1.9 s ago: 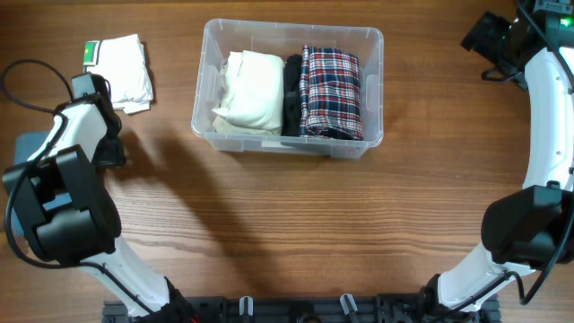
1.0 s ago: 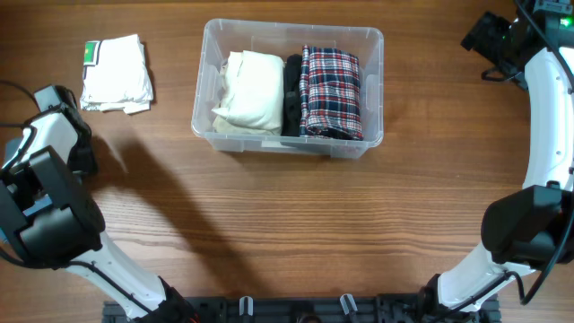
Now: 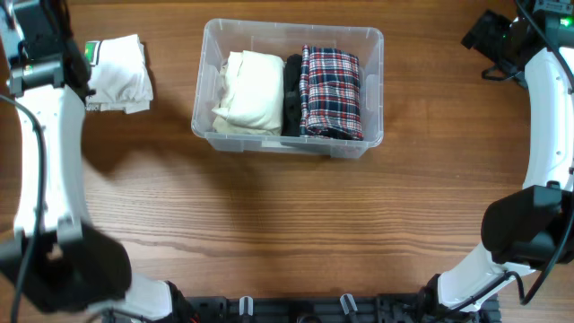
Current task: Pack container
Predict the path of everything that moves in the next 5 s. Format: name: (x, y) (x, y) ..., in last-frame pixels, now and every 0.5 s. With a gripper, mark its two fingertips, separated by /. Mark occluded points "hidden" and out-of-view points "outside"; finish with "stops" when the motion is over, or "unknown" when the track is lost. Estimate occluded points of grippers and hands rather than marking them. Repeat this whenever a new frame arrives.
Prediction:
folded blue jeans: hidden (195, 47) (245, 54) (234, 63) (240, 61) (256, 51) (265, 54) (267, 53) (265, 53) (259, 57) (261, 65)
robot's left gripper: (36, 70)/(39, 69) (188, 33)/(191, 33) (248, 49)/(253, 49) (237, 60)/(240, 59) (238, 70)/(246, 67) (239, 75)/(277, 59) (251, 61)/(296, 48) (268, 61)/(311, 57) (259, 65)/(300, 65) (273, 66)/(281, 67) (276, 76)/(277, 76)

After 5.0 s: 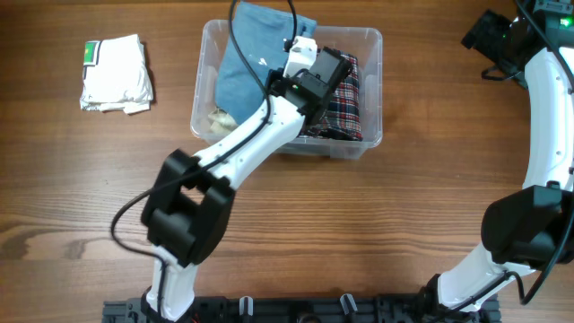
folded blue jeans: (261, 65) (254, 53) (288, 60) (286, 60) (268, 70) (264, 71) (264, 78) (267, 86) stops
robot's left gripper: (276, 76)/(277, 76) (258, 65)/(260, 65) (288, 67)/(289, 68) (284, 62)/(284, 64) (271, 65)/(271, 67) (266, 64)/(267, 72) (262, 21)/(275, 68) (251, 12)/(287, 53) (292, 93)/(303, 101) (278, 112)/(278, 112) (277, 109)/(278, 109)

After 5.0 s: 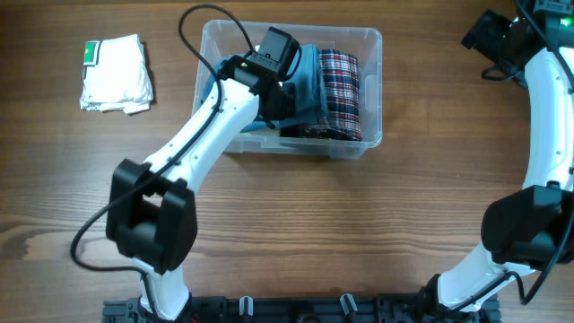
robot's left gripper: (277, 109)/(278, 109) (227, 95)/(227, 95) (228, 104)/(228, 103) (192, 33)/(239, 25) (64, 49)/(117, 20) (65, 87)/(100, 49) (58, 75)/(59, 73) (86, 64)/(86, 64) (113, 73)/(113, 73) (125, 86)/(125, 86) (166, 80)/(166, 80)

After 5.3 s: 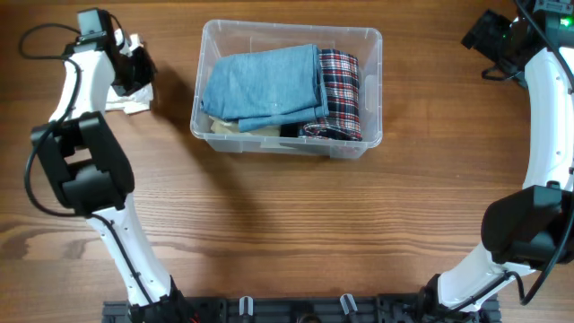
robot's left gripper: (155, 79)/(155, 79) (77, 97)/(103, 69) (93, 93)/(114, 64) (93, 82)/(113, 53) (97, 75)/(101, 69) (108, 84)/(108, 84) (116, 105)/(116, 105) (135, 95)/(135, 95) (101, 69)/(101, 69) (101, 87)/(101, 87) (112, 104)/(112, 104)

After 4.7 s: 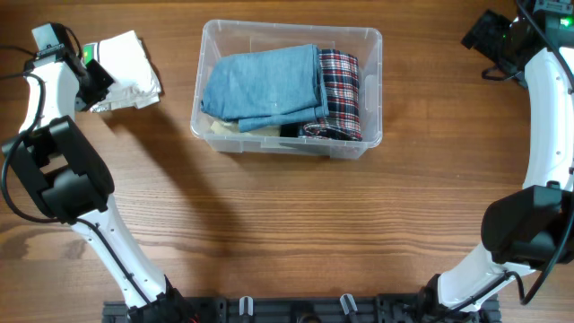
white garment with green print: (122, 73) (123, 73) (135, 68) (135, 68) (135, 68) (136, 68) (138, 66) (144, 60) (172, 34) (215, 18) (321, 46)
robot's left gripper: (105, 94)/(105, 94) (117, 107)/(117, 107) (146, 98)/(146, 98) (84, 88)/(110, 60) (105, 95)/(121, 66) (110, 92)/(123, 67) (119, 86)/(122, 79) (121, 83)/(121, 82) (93, 18)/(93, 18) outside (330, 37)/(331, 37)

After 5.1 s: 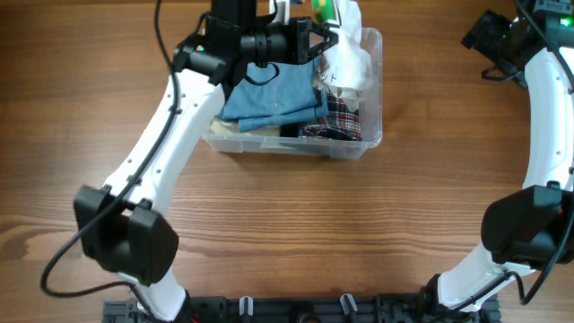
white garment with green print: (343, 52) (352, 73) (341, 84) (340, 84) (339, 85) stops
robot's left gripper: (334, 39)/(335, 39) (348, 58)/(348, 59) (328, 65)/(343, 65) (286, 43)/(313, 41) (327, 36)/(327, 36) (342, 54)/(342, 54) (319, 72)/(319, 72) (316, 52)/(316, 52) (324, 100)/(324, 100) (324, 101)/(324, 101) (316, 40)/(316, 40)

